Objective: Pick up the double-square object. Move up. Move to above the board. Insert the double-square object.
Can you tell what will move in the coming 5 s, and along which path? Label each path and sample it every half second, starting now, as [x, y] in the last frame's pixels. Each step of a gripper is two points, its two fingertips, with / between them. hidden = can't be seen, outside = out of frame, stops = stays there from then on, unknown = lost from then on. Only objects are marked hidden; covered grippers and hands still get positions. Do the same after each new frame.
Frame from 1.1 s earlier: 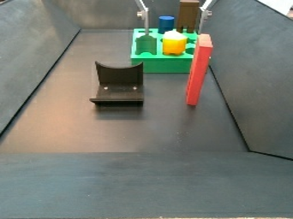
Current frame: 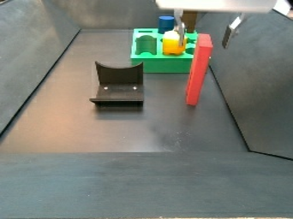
red double-square block: [199, 69] [198, 69] [196, 67] [196, 62] [199, 48] [202, 30] [206, 13] [206, 4] [200, 1] hidden hidden
gripper: [182, 45]/[221, 46] [189, 56]/[206, 56] [190, 52]/[207, 53] [188, 51]/[205, 52] [192, 32]/[210, 33] [197, 5]/[217, 7] outside outside outside outside outside

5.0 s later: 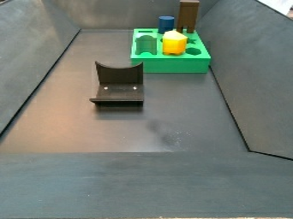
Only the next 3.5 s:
red double-square block: hidden hidden [153, 1] [150, 4] [148, 9] [147, 12] [146, 14] [146, 16]
gripper: outside outside outside outside outside outside outside/[144, 2] [145, 7]/[145, 11]

